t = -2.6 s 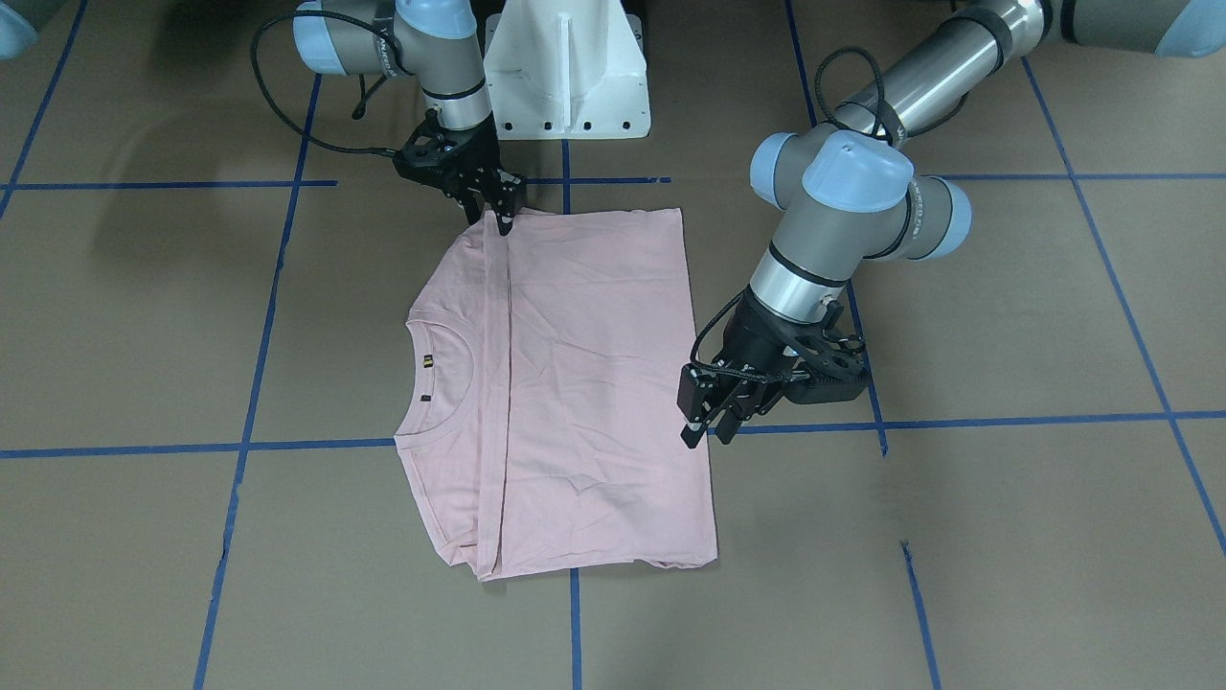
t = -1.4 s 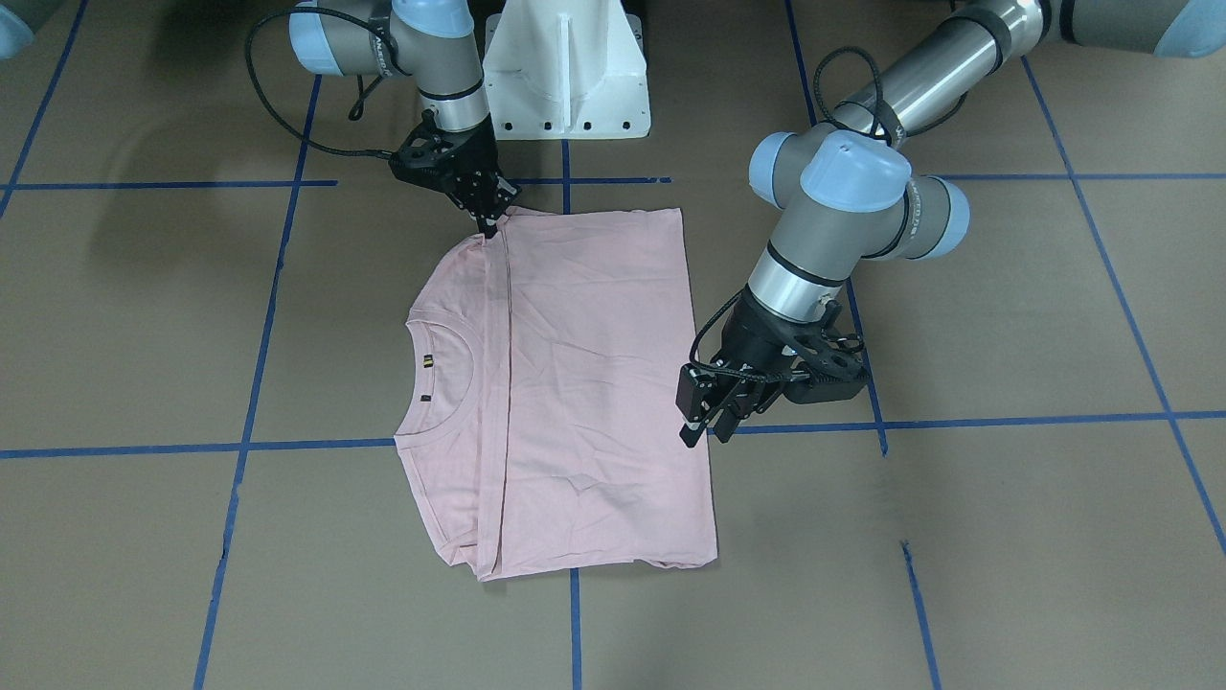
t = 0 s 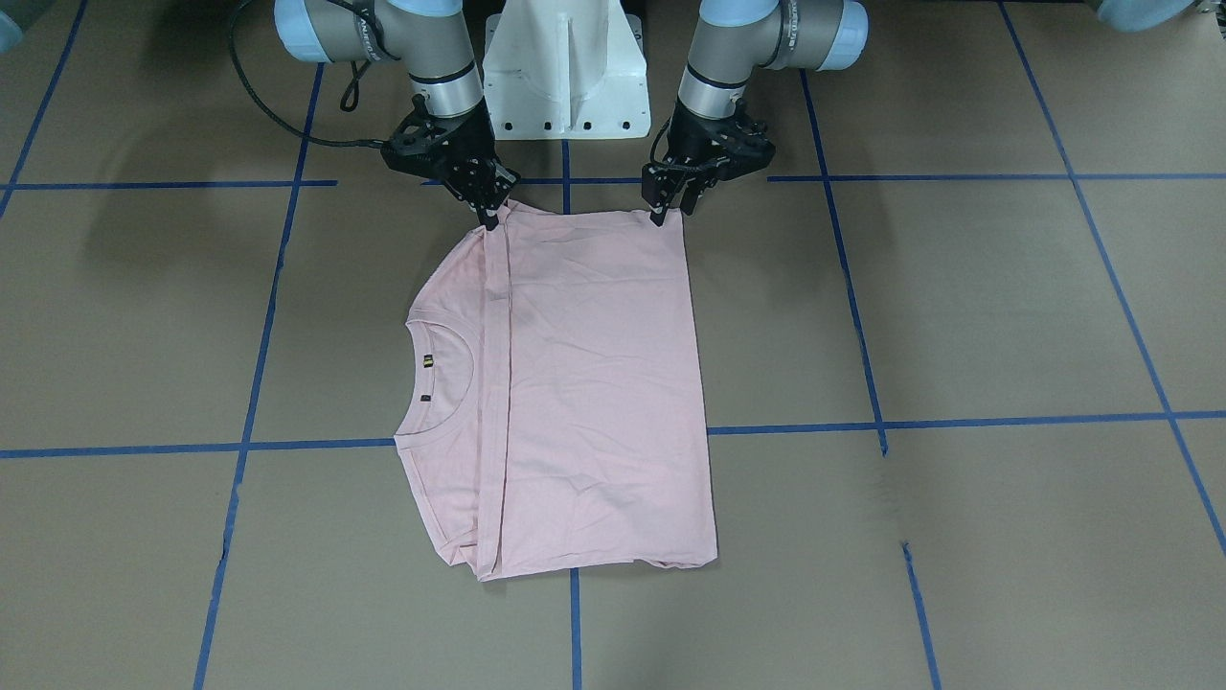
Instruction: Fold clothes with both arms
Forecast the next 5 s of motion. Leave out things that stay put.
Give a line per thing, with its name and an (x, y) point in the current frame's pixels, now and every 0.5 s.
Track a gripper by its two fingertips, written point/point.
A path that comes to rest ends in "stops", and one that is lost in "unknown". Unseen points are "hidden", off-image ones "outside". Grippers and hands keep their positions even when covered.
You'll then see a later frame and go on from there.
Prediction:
pink t-shirt: (565, 393) (565, 390) (565, 388) (565, 385) (567, 388) (569, 392) (576, 407) (572, 418) (563, 427) (554, 436) (554, 437)
robot's left gripper: (683, 216)/(655, 226) (684, 213)/(657, 223) (675, 219)/(667, 222) (661, 194)/(660, 194) (661, 155)/(661, 155) (683, 279)/(682, 279) (701, 372)/(700, 372) (787, 515)/(754, 525) (881, 493)/(814, 501) (1096, 457)/(1017, 443) outside/(1186, 346)
robot's right gripper: (492, 229)/(490, 228) (493, 228)/(491, 228) (493, 229)/(491, 228) (487, 220)/(486, 219) (469, 214)/(468, 214) (488, 343)/(487, 342) (503, 413)/(502, 412) (468, 533)/(452, 526) (347, 595)/(279, 575) (50, 598)/outside outside

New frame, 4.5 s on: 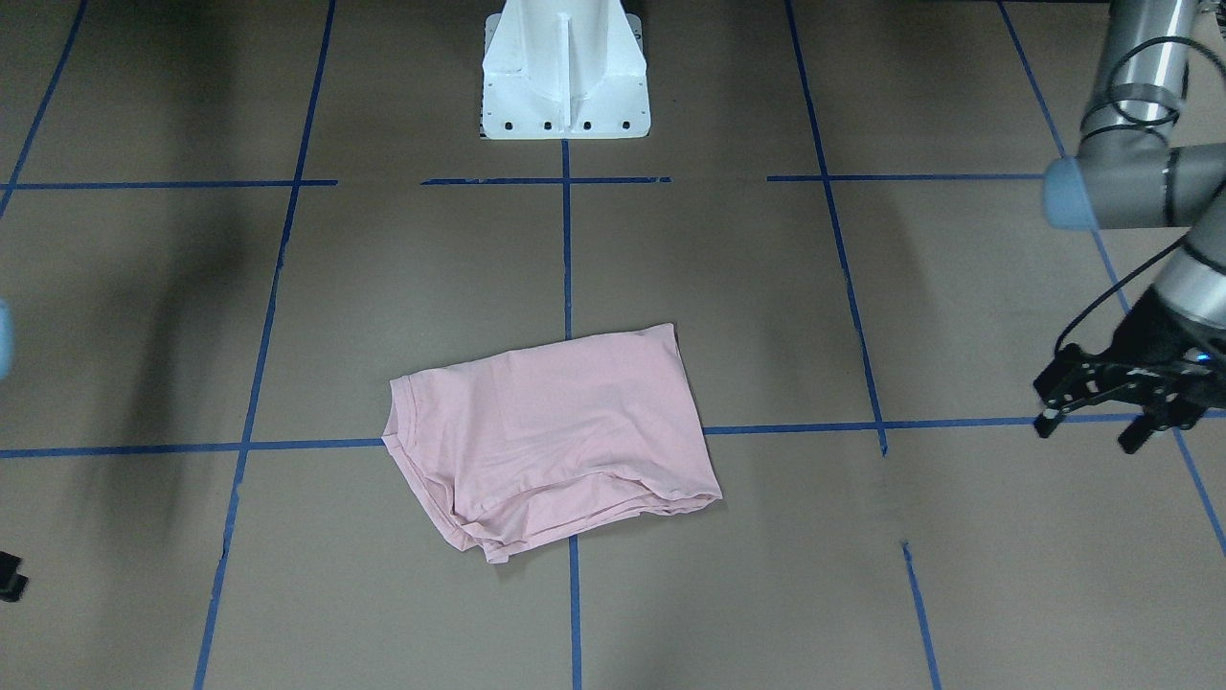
robot's left gripper: (1114, 453)/(1035, 438) outside/(1188, 340) outside/(1187, 295) outside/(1187, 279) outside/(1192, 264) outside outside outside outside outside outside
robot's right gripper: (26, 592)/outside outside outside outside outside outside outside outside stops

